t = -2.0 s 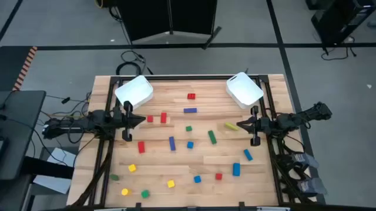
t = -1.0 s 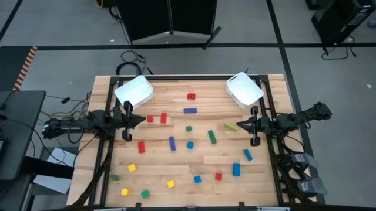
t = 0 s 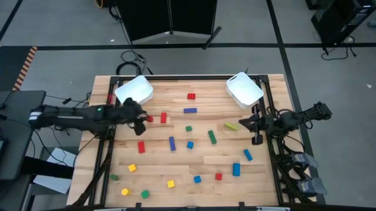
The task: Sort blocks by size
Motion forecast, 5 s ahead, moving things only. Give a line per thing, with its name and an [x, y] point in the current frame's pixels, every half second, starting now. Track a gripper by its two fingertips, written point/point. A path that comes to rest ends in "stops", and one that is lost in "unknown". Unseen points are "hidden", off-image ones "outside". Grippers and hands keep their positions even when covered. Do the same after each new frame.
small red cube: [150, 119] [150, 119] hidden hidden [158, 119] [199, 101] [225, 92] [233, 85] [231, 79] [237, 87] [250, 94]
robot's left gripper: [147, 112]/[149, 117] [150, 114]/[151, 125] [150, 115]/[151, 126] [151, 118]/[152, 125] [159, 117]/[160, 122] [201, 98]/[203, 103] [231, 89]/[233, 93] [233, 81]/[235, 84] [232, 78]/[235, 81] [234, 79]/[237, 84] [237, 71]/[239, 78]
robot's right gripper: [239, 122]/[239, 120] [242, 119]/[242, 118] [242, 120]/[242, 119] [242, 120]/[242, 119] [244, 118]/[244, 117] [247, 115]/[247, 113] [248, 115]/[248, 114] [248, 115]/[248, 113] [248, 115]/[248, 113] [248, 115]/[248, 113] [242, 118]/[242, 117]

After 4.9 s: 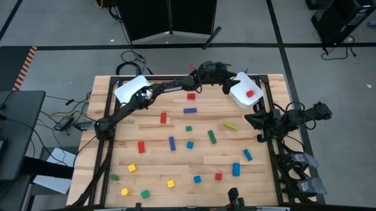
long lime green block: [231, 127] [231, 127] [231, 127] [231, 127] [231, 127] [231, 127] [223, 124] [194, 112] [160, 99] [147, 91] [146, 85]
robot's left gripper: [237, 74]/[240, 80] [231, 72]/[231, 72] [192, 84]/[192, 85] [164, 99]/[164, 100] [157, 101]/[157, 101] [157, 102]/[157, 102] [158, 105]/[158, 105] [150, 102]/[150, 102] stops
robot's right gripper: [244, 117]/[244, 116] [230, 119]/[231, 118] [222, 122]/[222, 120] [229, 133]/[231, 126] [234, 132]/[238, 125] [233, 131]/[236, 126] [227, 129]/[228, 127] [196, 114]/[197, 112] [157, 100]/[158, 98] [144, 93]/[145, 91] [147, 83]/[149, 82]

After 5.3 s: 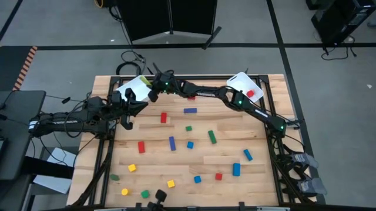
long lime green block: [145, 81] [147, 88] stops
robot's left gripper: [148, 103]/[148, 104] [148, 103]/[148, 104] [148, 105]/[148, 105] [149, 107]/[149, 107] [151, 105]/[151, 106] [157, 105]/[157, 105] [164, 107]/[164, 108] [164, 107]/[165, 107] [166, 108]/[166, 108] [165, 110]/[166, 110] [163, 109]/[163, 109]
robot's right gripper: [147, 86]/[148, 84] [146, 89]/[148, 87] [140, 88]/[141, 86] [142, 95]/[142, 94] [181, 98]/[181, 98] [216, 105]/[216, 105] [217, 113]/[217, 113] [207, 118]/[207, 117] [205, 117]/[205, 116] [206, 125]/[206, 124] [215, 122]/[215, 122]

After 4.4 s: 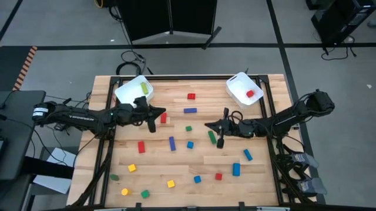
robot's left gripper: [166, 109]/[166, 110] [163, 109]/[163, 109] [163, 110]/[163, 110] [164, 110]/[164, 111] [167, 110]/[168, 112] [168, 106]/[169, 108] [162, 104]/[162, 104] [159, 104]/[159, 104] [161, 107]/[161, 107] [159, 103]/[162, 109] [159, 103]/[162, 109]
robot's right gripper: [205, 125]/[205, 124] [214, 122]/[214, 122] [224, 120]/[224, 120] [225, 117]/[225, 117] [225, 113]/[225, 113] [225, 113]/[225, 113] [225, 115]/[225, 115] [224, 117]/[224, 117] [224, 116]/[224, 116] stops

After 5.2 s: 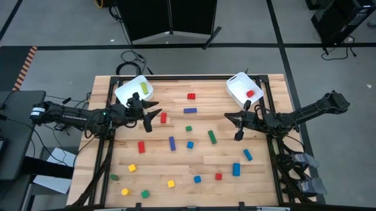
robot's left gripper: [159, 103]/[162, 109] [159, 103]/[162, 109] [159, 102]/[162, 109] [159, 102]/[162, 109] [152, 99]/[155, 107] [136, 72]/[142, 79] [134, 63]/[141, 69] [137, 63]/[144, 68] [137, 63]/[144, 68] [140, 64]/[147, 69] [140, 61]/[146, 67]
robot's right gripper: [224, 114]/[224, 113] [226, 107]/[227, 106] [226, 103]/[228, 101] [226, 103]/[228, 100] [229, 95]/[231, 93] [241, 76]/[243, 73] [237, 70]/[240, 68] stops

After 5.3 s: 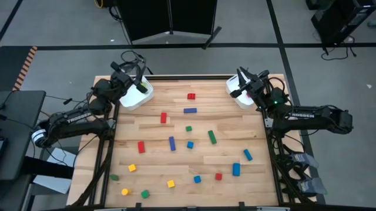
robot's left gripper: [139, 61]/[146, 66] [139, 61]/[146, 66] [139, 61]/[146, 66] [148, 65]/[154, 70] [153, 64]/[159, 69] [153, 64]/[159, 69] [155, 68]/[160, 72] [166, 80]/[170, 85] [168, 89]/[172, 94] [174, 82]/[177, 88] [174, 84]/[177, 90]
robot's right gripper: [237, 69]/[240, 67] [237, 69]/[240, 67] [237, 68]/[240, 66] [238, 68]/[240, 66] [238, 65]/[240, 64] [234, 65]/[237, 63] [231, 68]/[234, 66] [218, 83]/[220, 81] [213, 96]/[215, 93] [200, 104]/[204, 97] [193, 104]/[196, 97]

